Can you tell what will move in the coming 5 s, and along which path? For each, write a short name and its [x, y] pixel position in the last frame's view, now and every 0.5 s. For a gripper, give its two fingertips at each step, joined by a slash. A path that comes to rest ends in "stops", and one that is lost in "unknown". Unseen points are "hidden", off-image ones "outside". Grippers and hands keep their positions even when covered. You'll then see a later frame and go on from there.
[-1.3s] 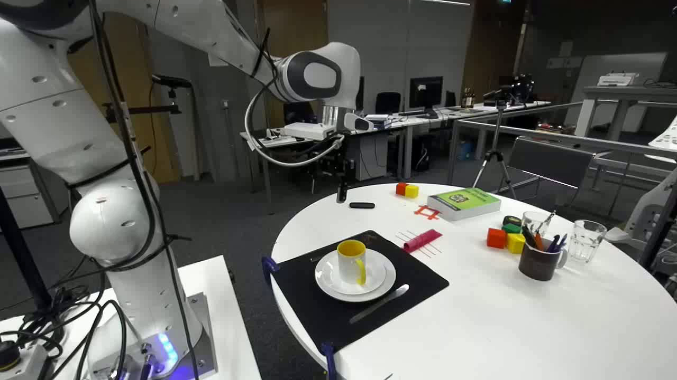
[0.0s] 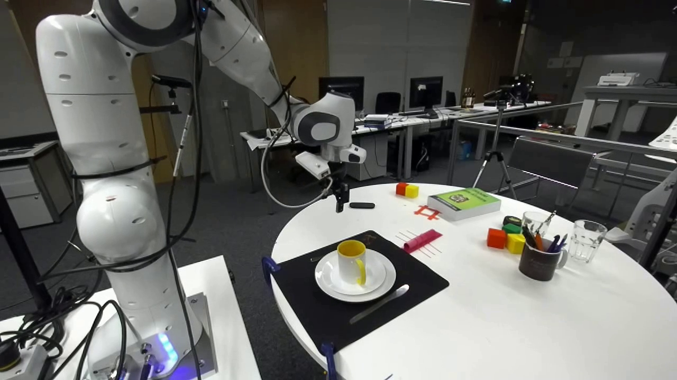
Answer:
gripper: [339, 211]/[325, 199] [334, 221]/[322, 207] [334, 224]/[322, 210] [332, 234]/[320, 219] [332, 239]/[318, 226] [336, 241]/[320, 230] [339, 242]/[322, 232] [339, 246]/[323, 235] stops

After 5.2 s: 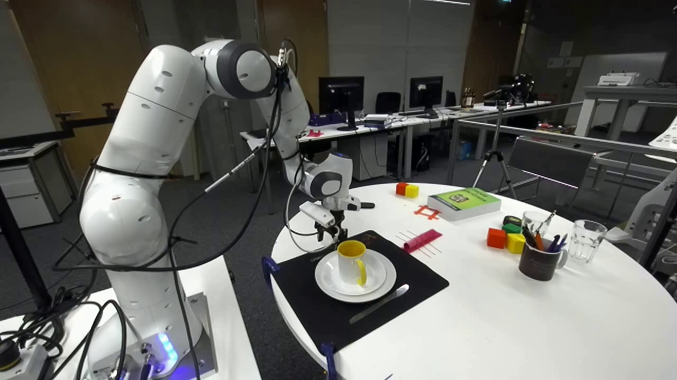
metal fork: [343, 248] [343, 248] [343, 248] [343, 248] [340, 248] [337, 247] [335, 246] [329, 242] [334, 235] [339, 225] [344, 214]
gripper: [337, 252]/[321, 241] [337, 252]/[321, 241] [337, 251]/[321, 240] [336, 248]/[320, 237] [337, 248]/[321, 237] [340, 250]/[324, 239] [337, 249]/[329, 244] [331, 243]/[330, 242] [337, 237]/[336, 236] [343, 219]/[342, 219] [349, 207]/[348, 207]

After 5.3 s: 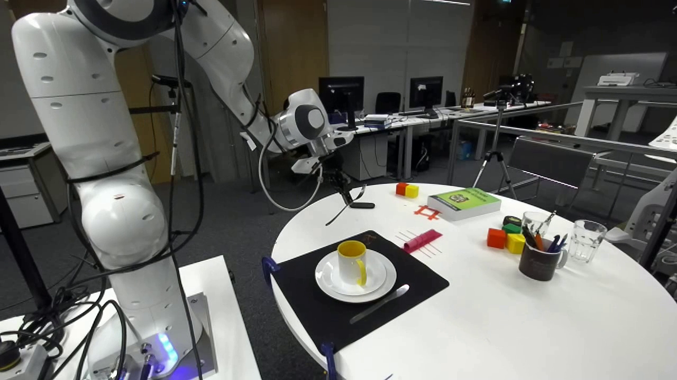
metal fork: [347, 207] [349, 210] [354, 215] [355, 220] [358, 225] [364, 225] [367, 226] [366, 227] [361, 238] [359, 246] [359, 246]
gripper: [351, 203]/[350, 203] [352, 208]/[352, 208] [357, 213]/[357, 213] [358, 216]/[357, 216] [360, 222]/[359, 222] [367, 221]/[366, 221] [371, 221]/[370, 220] [369, 220]/[369, 219] [367, 220]/[365, 219] [368, 220]/[360, 216] [364, 221]/[354, 213]

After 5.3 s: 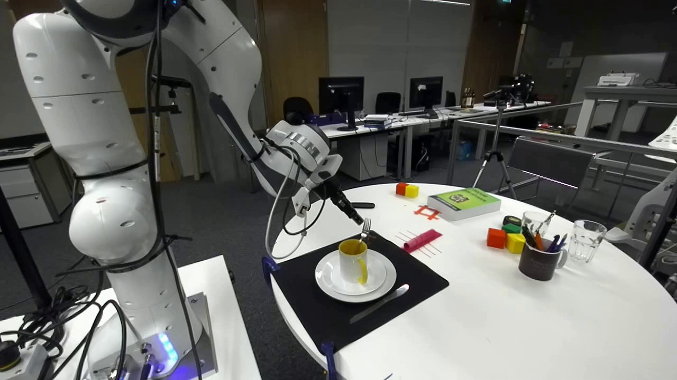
gripper: [361, 222]/[351, 210] [357, 245]/[350, 227] [338, 299]/[332, 275] [325, 313]/[320, 288] [331, 301]/[325, 277] [353, 267]/[344, 247] [377, 236]/[364, 217] [389, 233]/[371, 217] [376, 252]/[354, 234] [379, 272]/[353, 255] [388, 283]/[359, 267]

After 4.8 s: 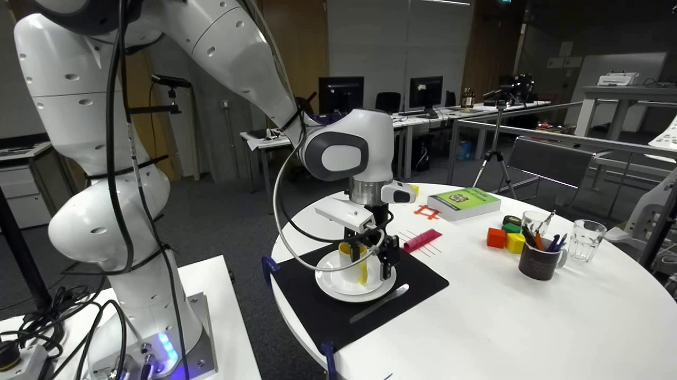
gripper: [385, 279]/[357, 263] [388, 288]/[357, 270] [385, 286]/[355, 268] [381, 292]/[352, 273] [386, 299]/[361, 278] [389, 309]/[367, 290] [379, 300]/[357, 280] [388, 298]/[368, 278] [402, 310]/[382, 291] [406, 317]/[385, 299] [410, 319]/[388, 301]

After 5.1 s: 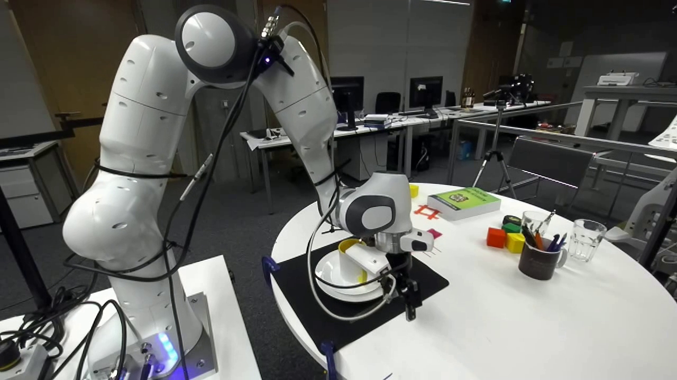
white and yellow mug: [353, 261] [353, 261] [352, 261] [351, 260] [349, 259] [347, 256] [344, 254] stops
white plate with saucer: [355, 275] [355, 275] [354, 274] [353, 273] [351, 271] [349, 269] [346, 267] stops
gripper: [411, 319]/[389, 301] [413, 319]/[391, 302] [412, 314]/[390, 297] [412, 310]/[390, 292] [409, 306]/[387, 289] [404, 304]/[382, 287] [398, 303]/[376, 286] [394, 300]/[372, 284] [394, 299]/[372, 283] [400, 303]/[380, 286] [397, 298]/[378, 280]

